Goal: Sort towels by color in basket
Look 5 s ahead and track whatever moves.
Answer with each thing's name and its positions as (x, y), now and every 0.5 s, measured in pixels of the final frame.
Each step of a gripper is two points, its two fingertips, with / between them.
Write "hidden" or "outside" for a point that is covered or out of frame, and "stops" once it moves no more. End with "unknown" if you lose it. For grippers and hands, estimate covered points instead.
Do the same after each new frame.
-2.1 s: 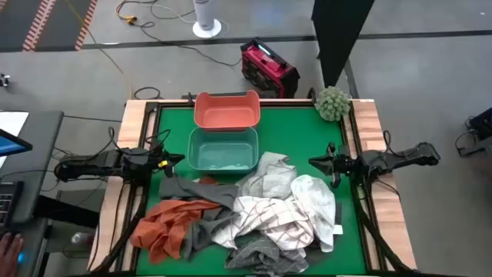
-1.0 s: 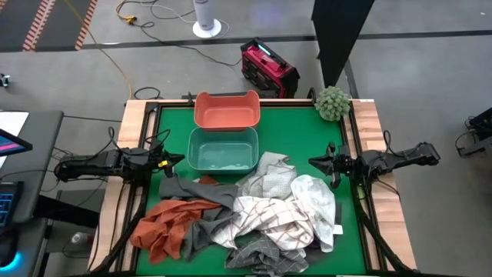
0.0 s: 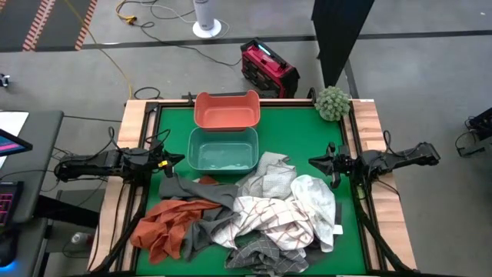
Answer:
robot's left gripper: (184, 156)/(184, 156) (187, 152)/(187, 152) (177, 135)/(177, 135) (176, 126)/(176, 126) (184, 127)/(184, 127) (205, 147)/(205, 147) (203, 156)/(204, 159) (205, 172)/(205, 179) (207, 203)/(206, 211) (192, 200)/(192, 208) (182, 204)/(182, 204)
robot's right gripper: (309, 162)/(309, 160) (309, 162)/(309, 160) (309, 162)/(309, 160) (314, 151)/(313, 149) (317, 145)/(316, 145) (324, 140)/(323, 139) (292, 147)/(292, 146) (292, 152)/(293, 149) (302, 159)/(305, 148) (300, 157)/(304, 146) (298, 154)/(301, 144)

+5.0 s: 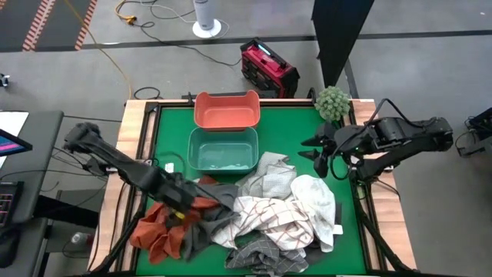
rust orange towel: (168, 227) (192, 195) (207, 153) (206, 119) (221, 107) (248, 131) (222, 139) (212, 144) (223, 149) (234, 154) (229, 152)
robot's left gripper: (182, 204)/(182, 204) (193, 158)/(193, 158) (192, 104)/(192, 104) (186, 61)/(186, 61) (215, 50)/(215, 50) (242, 91)/(242, 91) (194, 93)/(194, 93) (221, 97)/(221, 97) (269, 122)/(269, 122) (225, 148)/(225, 148) (198, 143)/(198, 143)
robot's right gripper: (298, 154)/(301, 144) (295, 146)/(299, 138) (288, 143)/(293, 135) (288, 138)/(294, 131) (285, 138)/(291, 131) (298, 138)/(303, 131) stops

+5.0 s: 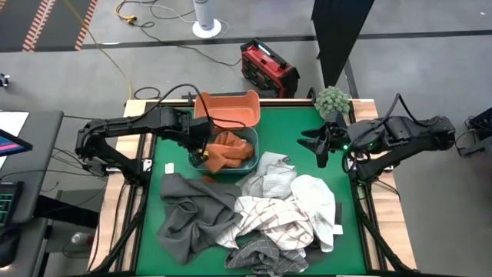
dark gray towel: (195, 214) (195, 214) (195, 214) (195, 214) (195, 214) (195, 214) (195, 214) (213, 201) (239, 170) (245, 105) (228, 98)
robot's left gripper: (198, 143)/(198, 143) (214, 147)/(214, 147) (215, 166)/(215, 166) (216, 148)/(219, 158) (211, 176)/(208, 189) (223, 196)/(220, 205) (225, 199)/(224, 202) (238, 182)/(238, 182) (242, 125)/(242, 125) (222, 58)/(222, 58) (226, 56)/(226, 56)
robot's right gripper: (297, 141)/(302, 133) (296, 140)/(300, 133) (297, 144)/(300, 137) (297, 143)/(300, 135) (296, 136)/(300, 129) (296, 132)/(300, 124) (296, 135)/(300, 127) (297, 136)/(301, 128) (310, 128)/(313, 120) (309, 125)/(312, 118) (303, 129)/(307, 121)

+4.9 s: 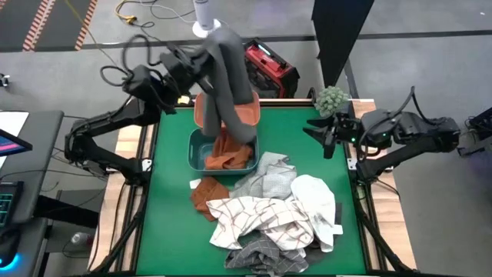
dark gray towel: (227, 86) (234, 129) (236, 146) (230, 152) stops
robot's left gripper: (217, 44)/(217, 44) (245, 105)/(245, 105) (244, 137)/(244, 137) (200, 153)/(200, 153) (200, 151)/(203, 157) (213, 139)/(216, 149) (222, 151)/(226, 159) (225, 158)/(228, 164) (237, 142)/(239, 148) (243, 155)/(245, 162) (238, 135)/(241, 141)

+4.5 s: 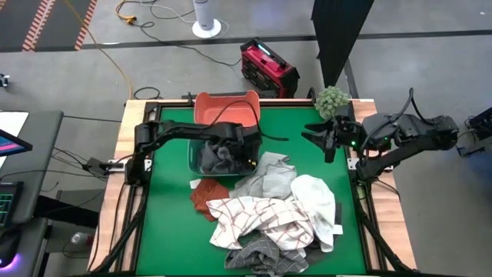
white towel with red checks: (261, 221) (261, 221) (261, 221) (261, 221) (261, 221) (260, 220) (256, 212) (250, 192) (240, 160) (253, 130) (248, 124)
robot's left gripper: (243, 155)/(245, 162) (238, 135)/(241, 141) (215, 177)/(214, 183) (224, 175)/(224, 182) (212, 138)/(215, 144) (205, 126)/(208, 131) (193, 123)/(196, 129) (186, 124)/(187, 131) (189, 110)/(191, 117) (206, 87)/(211, 94) (222, 79)/(226, 84)
robot's right gripper: (302, 133)/(305, 126) (302, 132)/(305, 125) (302, 132)/(306, 124) (293, 175)/(295, 165) (288, 225)/(287, 214) (274, 218)/(273, 208) (262, 191)/(262, 191) (241, 159)/(241, 159) (249, 108)/(249, 108) (259, 71)/(259, 71) (243, 52)/(243, 52)

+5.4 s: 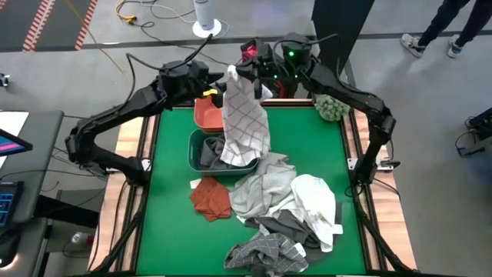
white towel with red checks: (244, 119) (235, 101) (226, 83) (221, 76) (222, 91) (226, 105) (230, 110) stops
robot's left gripper: (225, 76)/(232, 83) (241, 83)/(245, 93) (232, 57)/(232, 57) (217, 40)/(217, 40) (224, 72)/(224, 72) (232, 89)/(232, 89) (239, 108)/(239, 108) (225, 101)/(226, 102) (215, 105)/(218, 107) (215, 100)/(220, 107) (227, 101)/(231, 107)
robot's right gripper: (230, 67)/(230, 67) (225, 51)/(225, 51) (225, 60)/(226, 57) (240, 63)/(241, 56) (282, 42)/(285, 36) (275, 60)/(278, 54) (273, 66)/(276, 60) (269, 74)/(271, 68) (268, 73)/(270, 67) stops

